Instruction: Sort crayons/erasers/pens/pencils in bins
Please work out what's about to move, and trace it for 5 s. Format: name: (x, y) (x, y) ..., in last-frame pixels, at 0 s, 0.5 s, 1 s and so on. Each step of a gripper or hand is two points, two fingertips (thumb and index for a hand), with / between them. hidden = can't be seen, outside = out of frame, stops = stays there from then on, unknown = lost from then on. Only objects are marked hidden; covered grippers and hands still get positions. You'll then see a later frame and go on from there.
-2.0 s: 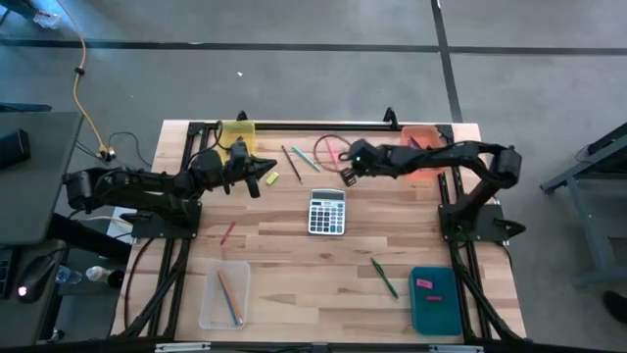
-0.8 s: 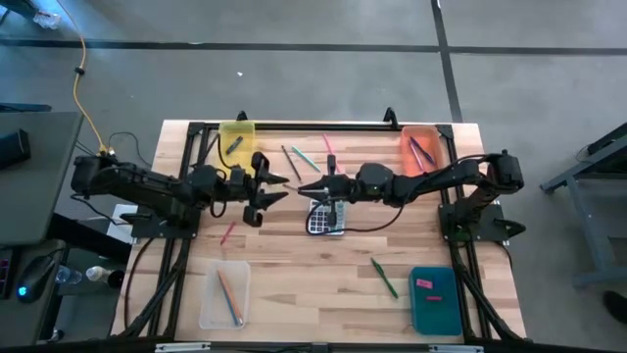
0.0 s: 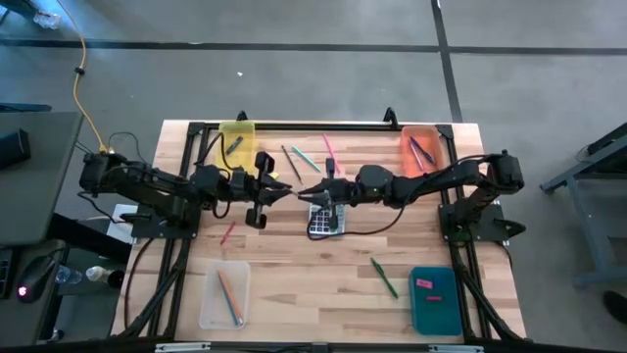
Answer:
gray crayon: (292, 192) (287, 187) hidden hidden hidden (235, 147) stops
robot's left gripper: (291, 189)/(291, 190) (287, 184)/(287, 185) (257, 130)/(258, 131) (249, 128)/(249, 128) (243, 141)/(244, 141) (238, 138)/(242, 141) (262, 141)/(262, 141) (268, 165)/(268, 166) stops
robot's right gripper: (299, 196)/(299, 193) (304, 195)/(305, 180) (319, 184)/(320, 177) (324, 183)/(324, 182) (325, 183)/(325, 183) (326, 184)/(326, 184) (328, 181)/(328, 181) (337, 163)/(337, 162) (340, 165)/(345, 161) stops

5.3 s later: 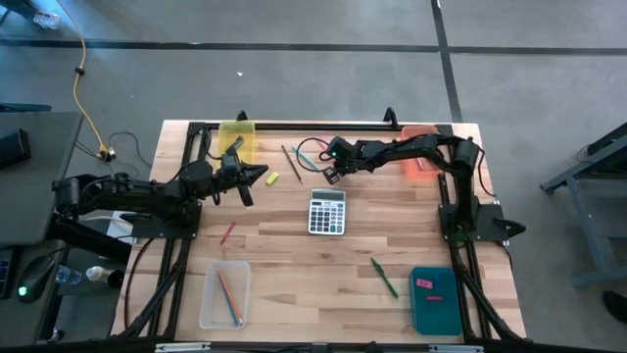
pink pencil: (332, 155) (331, 157) (326, 162) (318, 169) (310, 176) (305, 176) (301, 174) (292, 185) (267, 245) (240, 288) (233, 294)
robot's left gripper: (268, 167)/(268, 167) (268, 166)/(268, 166) (272, 169)/(272, 170) (292, 168)/(292, 177) (306, 174)/(305, 184) (308, 171)/(308, 178) (307, 173)/(307, 174) (296, 177)/(296, 177) (272, 240)/(272, 240) (238, 279)/(238, 279) (231, 288)/(231, 288)
robot's right gripper: (341, 168)/(342, 167) (339, 164)/(339, 164) (325, 171)/(326, 170) (316, 183)/(316, 183) (316, 189)/(316, 189) (316, 190)/(316, 189) (315, 195)/(315, 186) (330, 182)/(333, 173) (346, 169)/(346, 168) stops

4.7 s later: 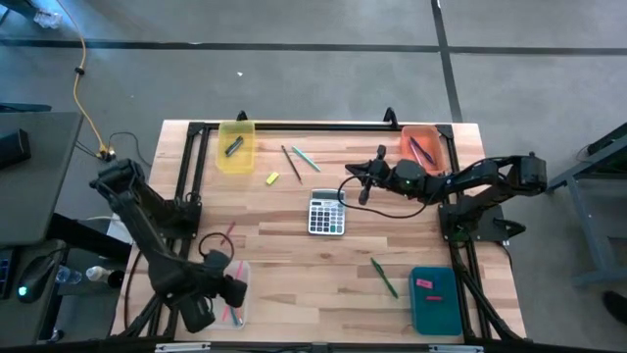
robot's left gripper: (236, 284)/(236, 284) (230, 289)/(230, 289) (226, 291)/(228, 293) (235, 285)/(238, 290) (259, 242)/(259, 242) (288, 223)/(288, 223) (302, 202)/(302, 202) (306, 199)/(306, 199) stops
robot's right gripper: (345, 167)/(345, 167) (345, 166)/(345, 166) (345, 166)/(345, 166) (345, 166)/(345, 166) (345, 167)/(345, 167) (345, 167)/(345, 167) (348, 168)/(348, 168) (363, 196)/(363, 196) (377, 234)/(377, 234) (376, 266)/(383, 260) (375, 269)/(382, 262)

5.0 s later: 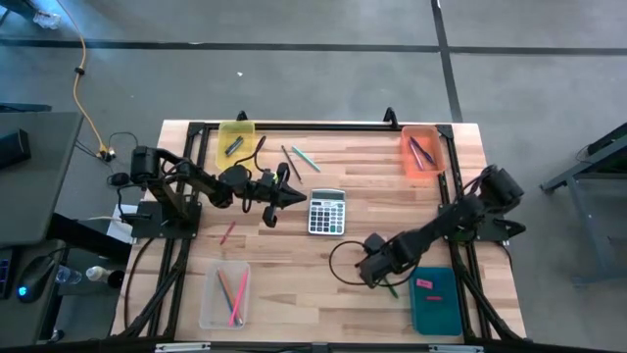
green pen: (384, 277) (389, 277) (404, 219) (419, 162) (422, 150) (422, 150) hidden hidden (422, 150) stops
robot's left gripper: (306, 198)/(306, 198) (306, 198)/(306, 198) (306, 198)/(306, 198) (306, 198)/(306, 198) (306, 198)/(306, 198) (306, 198)/(306, 198) (307, 199)/(307, 199) (306, 193)/(306, 193) (272, 207)/(272, 207) (234, 225)/(235, 226) (227, 226)/(233, 231)
robot's right gripper: (375, 269)/(382, 262) (379, 266)/(381, 265) (367, 241)/(369, 239) (395, 160)/(397, 159) (419, 132)/(421, 131) (417, 140)/(419, 139) (415, 139)/(422, 136) (382, 137)/(383, 137) (370, 160)/(370, 160) stops

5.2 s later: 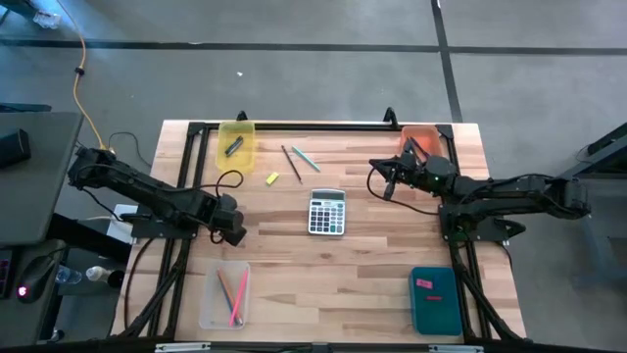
robot's left gripper: (225, 226)/(230, 230) (225, 229)/(228, 231) (238, 227)/(238, 227) (247, 163)/(247, 163) (243, 136)/(244, 136) (241, 143)/(242, 144) (240, 142)/(242, 145) (259, 149)/(259, 149) (286, 185)/(286, 185) (296, 182)/(296, 183) (302, 174)/(299, 181)

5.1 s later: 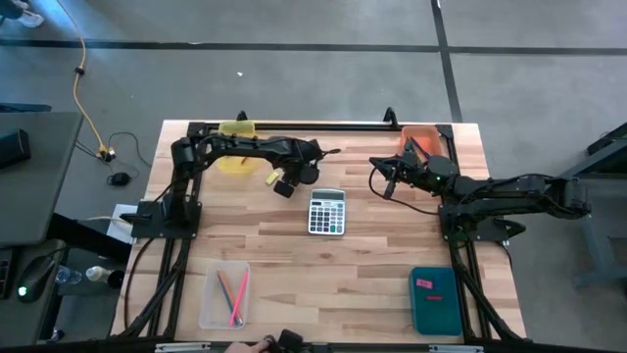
human hand: (264, 351)/(268, 342) (263, 351)/(268, 346) (263, 351)/(268, 349) outside outside (262, 346)/(265, 335) (265, 339)/(266, 329) (263, 345)/(264, 334) (265, 349)/(265, 338) (264, 350)/(264, 340) outside
robot's left gripper: (301, 174)/(297, 180) (298, 177)/(297, 179) (300, 177)/(300, 178) (310, 177)/(310, 177) (311, 178)/(311, 178) (302, 167)/(302, 169) (301, 164)/(298, 170) (295, 170)/(294, 172) (297, 172)/(296, 176) (297, 171)/(297, 172) (300, 168)/(300, 168)

